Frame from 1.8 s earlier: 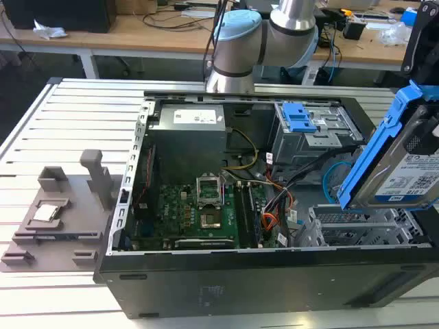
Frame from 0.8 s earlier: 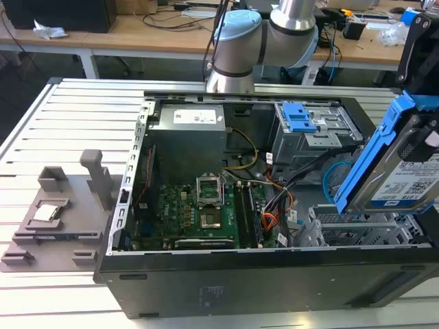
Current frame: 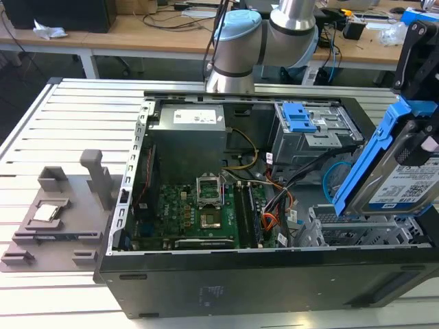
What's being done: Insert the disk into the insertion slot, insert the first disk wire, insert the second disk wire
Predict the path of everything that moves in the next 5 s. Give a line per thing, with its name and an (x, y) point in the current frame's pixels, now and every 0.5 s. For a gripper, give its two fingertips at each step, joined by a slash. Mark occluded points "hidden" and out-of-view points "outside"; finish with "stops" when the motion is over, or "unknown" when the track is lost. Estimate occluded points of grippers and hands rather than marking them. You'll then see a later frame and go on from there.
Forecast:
hard disk in blue caddy: (409, 163) (405, 161) (401, 158) (397, 155) (396, 156) (394, 158) (394, 159) (394, 161) (392, 164) (390, 166) (388, 169)
gripper: (393, 139)/(407, 159) (389, 142)/(402, 161) (383, 140)/(396, 159) (377, 133)/(389, 151) (375, 135)/(387, 153) (375, 138)/(386, 156) (375, 139)/(386, 157) (375, 140)/(386, 158) (373, 143)/(384, 160) (371, 146)/(382, 163) (370, 148)/(380, 165)

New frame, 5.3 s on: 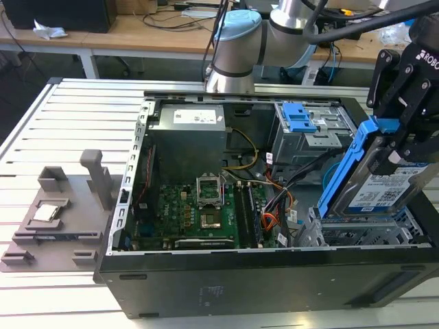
hard disk in blue caddy: (386, 171) (384, 174) (382, 177) (380, 179) (377, 183) (371, 190) (368, 195) (361, 206) (347, 228) (344, 232) (344, 232)
gripper: (368, 151)/(378, 168) (367, 153)/(377, 171) (366, 155)/(375, 173) (363, 159)/(373, 176) (360, 164)/(369, 182) (354, 173)/(363, 190) (351, 178)/(359, 195) (351, 178)/(359, 196) (349, 174)/(362, 200) (349, 174)/(361, 199) (353, 184)/(356, 190)

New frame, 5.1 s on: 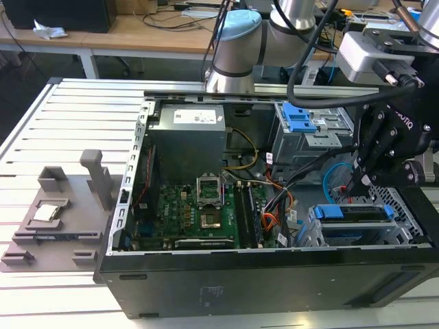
gripper: (354, 186)/(355, 188) (354, 187)/(355, 187) (356, 186)/(357, 187) (360, 185)/(360, 185) (361, 186)/(361, 186) (360, 188)/(360, 189) (361, 190)/(361, 190) (361, 190)/(361, 190) (361, 190)/(361, 190) (361, 190)/(361, 190) (358, 184)/(364, 196)

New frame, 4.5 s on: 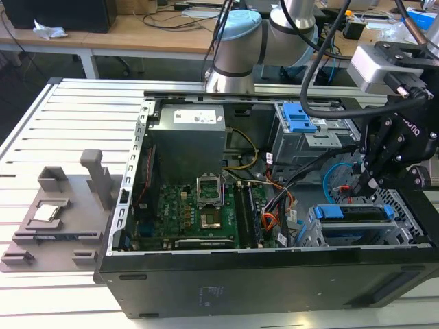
red and orange disk power wire: (345, 191) (345, 191) (345, 191) (345, 191) (345, 191) (344, 191) (344, 191) (346, 192) (349, 196) (353, 198) (356, 199)
gripper: (361, 190)/(361, 190) (358, 184)/(364, 196) (355, 176)/(361, 188) (354, 180)/(360, 192) (353, 182)/(358, 194) (355, 186)/(357, 190) (356, 186)/(357, 190) (356, 187)/(358, 191) (361, 196)/(363, 200) (364, 202)/(366, 206) (370, 206)/(372, 211)

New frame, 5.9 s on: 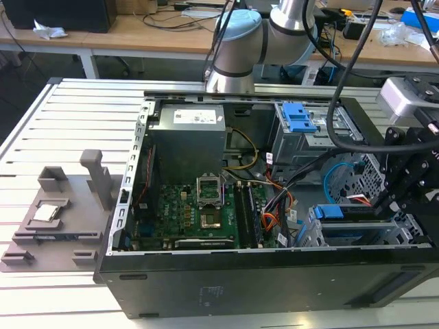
red and orange disk power wire: (363, 202) (362, 202) (361, 201) (359, 199) (357, 197) (355, 195) stops
gripper: (380, 207)/(382, 211) (379, 209)/(381, 213) (378, 210)/(380, 214) (377, 211)/(379, 215) (375, 209)/(377, 213) (370, 199)/(371, 203) (368, 198)/(370, 202) (366, 198)/(368, 202) (366, 200)/(367, 204) stops

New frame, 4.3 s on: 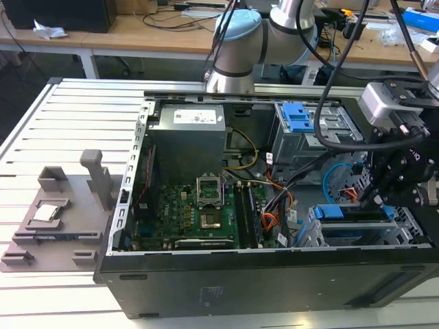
gripper: (366, 201)/(368, 205) (366, 202)/(367, 206) (366, 203)/(367, 207) (365, 201)/(368, 209) (370, 194)/(373, 202) (380, 185)/(380, 186) (381, 184)/(381, 184) (381, 184)/(381, 184) (381, 184)/(381, 184) (378, 178)/(384, 190) (381, 173)/(388, 185)

